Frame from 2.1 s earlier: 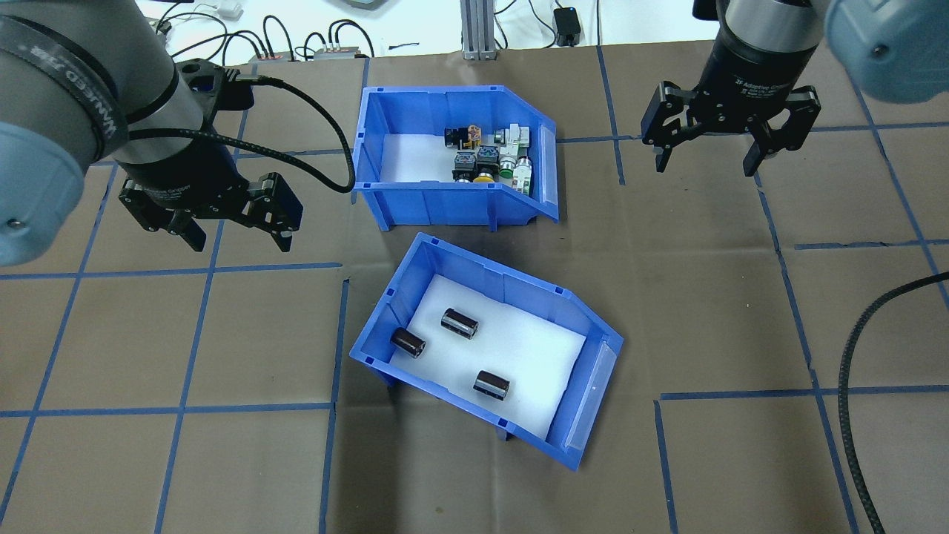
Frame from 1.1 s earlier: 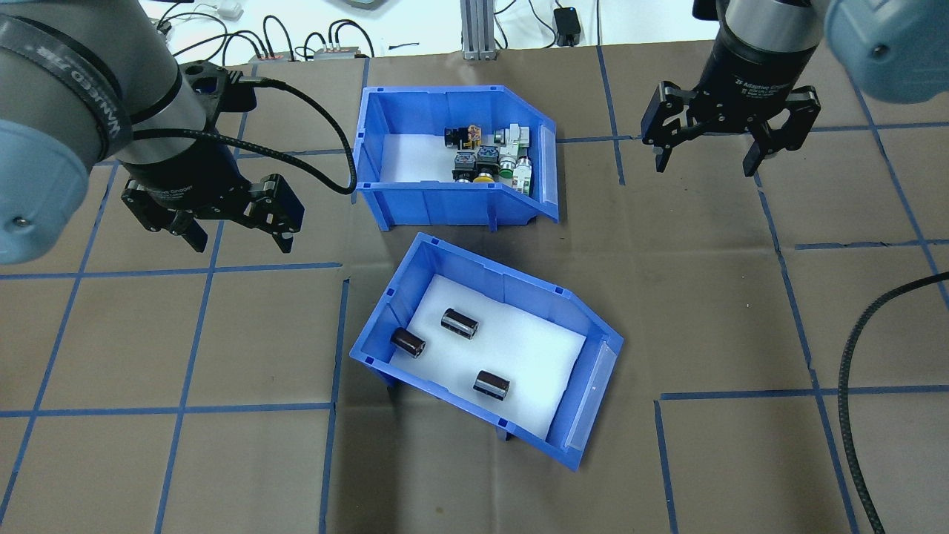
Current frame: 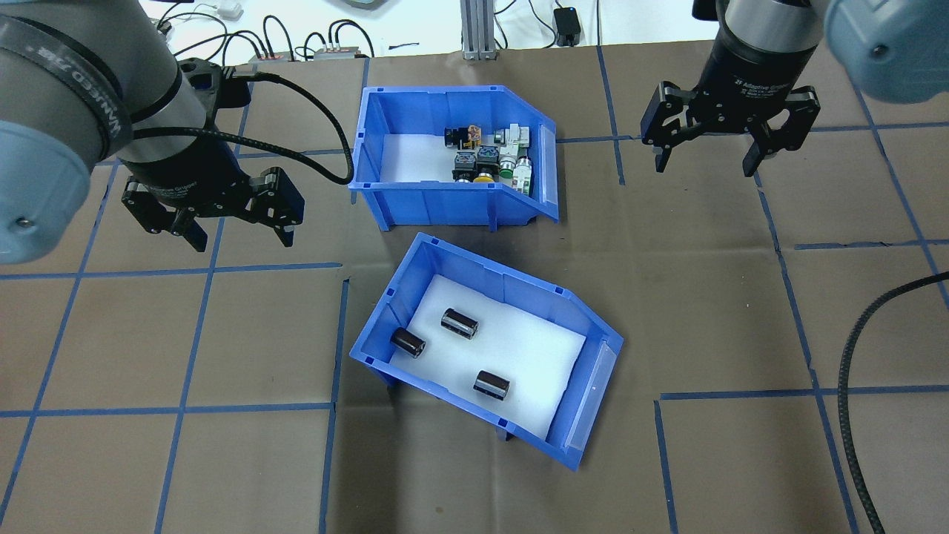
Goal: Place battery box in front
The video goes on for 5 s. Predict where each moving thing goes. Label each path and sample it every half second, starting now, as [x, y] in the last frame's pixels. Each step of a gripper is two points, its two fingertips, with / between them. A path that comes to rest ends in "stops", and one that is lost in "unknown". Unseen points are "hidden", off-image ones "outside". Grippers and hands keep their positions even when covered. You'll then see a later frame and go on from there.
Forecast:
robot's left gripper: [206, 245]/[286, 240] [216, 279]/[295, 254] [234, 339]/[302, 288] [295, 421]/[339, 349] [355, 473]/[375, 395] [387, 458]/[405, 387] [395, 429]/[424, 363] [408, 421]/[433, 360] [427, 428]/[445, 387] [439, 413]/[441, 407] [444, 402]/[444, 402]
robot's right gripper: [662, 166]/[744, 170] [662, 160]/[744, 165] [652, 154]/[729, 146] [623, 133]/[684, 101] [526, 103]/[568, 60] [445, 93]/[476, 47] [405, 133]/[429, 89] [406, 161]/[419, 117] [422, 188]/[431, 143] [415, 198]/[426, 151] [406, 217]/[417, 172]

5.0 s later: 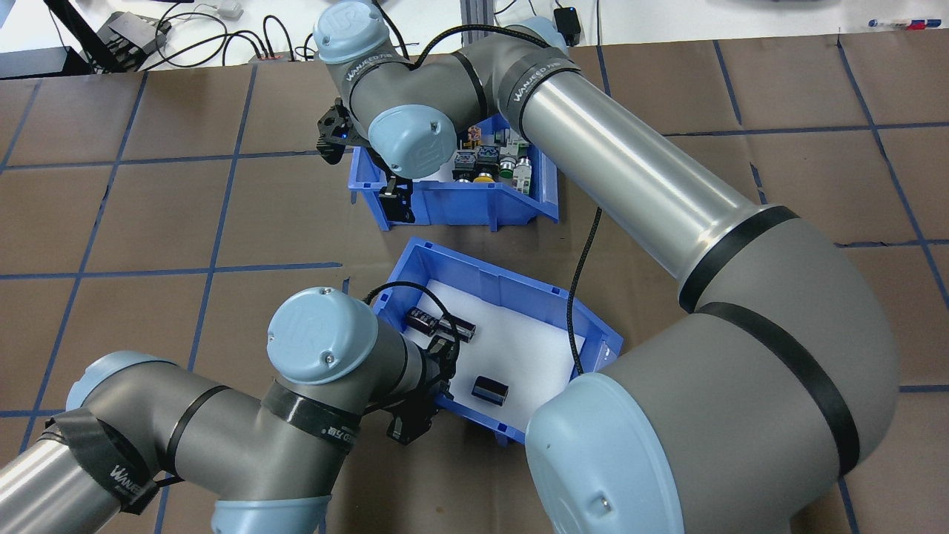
blue bin with black batteries: [483, 352] [467, 345] [408, 348] [357, 332] [303, 305] [279, 256] [302, 193] [364, 143] [428, 129] [454, 138] [454, 147]
blue bin with push buttons: [455, 156] [455, 156] [456, 154] [468, 132] [549, 97] [657, 111] [738, 144] [773, 172] [776, 189] [772, 203] [767, 218]
robot's left gripper: [444, 402]/[444, 402] [426, 403]/[426, 403] [365, 406]/[365, 406] [310, 390]/[310, 390] [251, 361]/[251, 361] [221, 308]/[222, 307] [260, 237]/[260, 236] [336, 180]/[337, 177] [411, 171]/[412, 161] [438, 192]/[441, 146] [432, 180]/[438, 131]
robot's right gripper: [405, 217]/[417, 172] [419, 211]/[424, 194] [432, 192]/[432, 192] [445, 157]/[445, 157] [528, 125]/[528, 125] [669, 139]/[669, 139] [752, 184]/[752, 184] [800, 220]/[800, 220] [797, 240]/[797, 240] [792, 254]/[792, 254] [788, 272]/[788, 272]

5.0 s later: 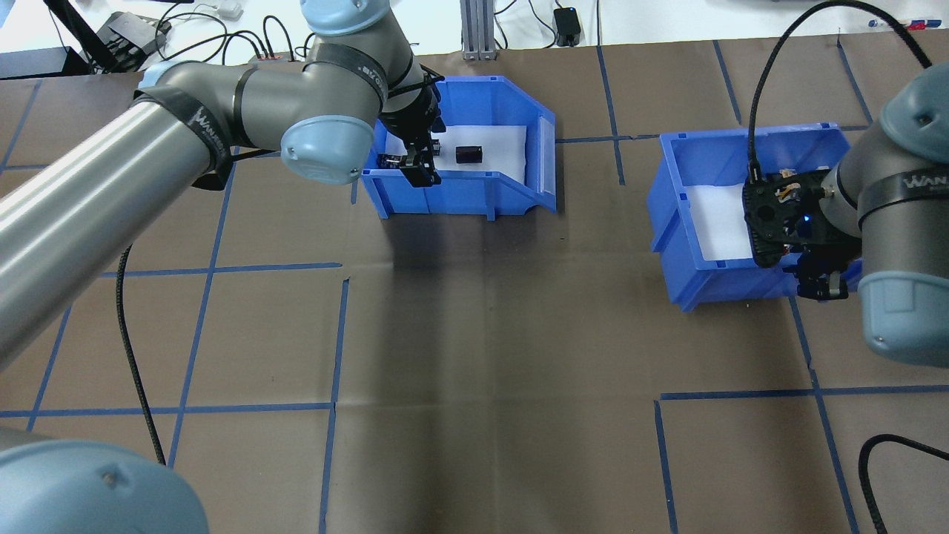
blue bin with push buttons: [768, 217] [724, 255] [659, 282] [605, 308] [566, 317] [551, 328] [534, 333] stops
robot's left gripper: [433, 181]/[439, 132] [335, 178]/[370, 126] [214, 191]/[280, 159] [156, 191]/[234, 185] [185, 220]/[264, 220] [208, 226]/[287, 230] [208, 225]/[287, 229] [206, 223]/[286, 227] [204, 223]/[284, 227] stops
robot's right gripper: [788, 270]/[788, 270] [736, 315]/[736, 315] [662, 345]/[662, 345] [590, 371]/[590, 371] [549, 384]/[549, 384] [534, 396]/[534, 395] [514, 433]/[514, 364] [517, 427]/[519, 357] [564, 392]/[578, 320] [632, 322]/[687, 271] [647, 237]/[723, 213]

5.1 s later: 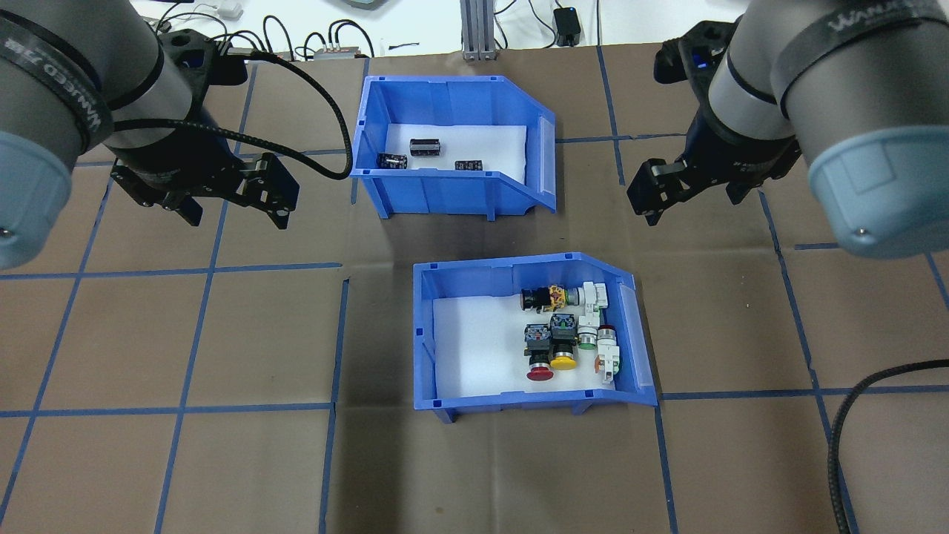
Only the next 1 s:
robot's right gripper: [652, 219]/[729, 200] [677, 199]/[759, 197] [667, 205]/[748, 207]

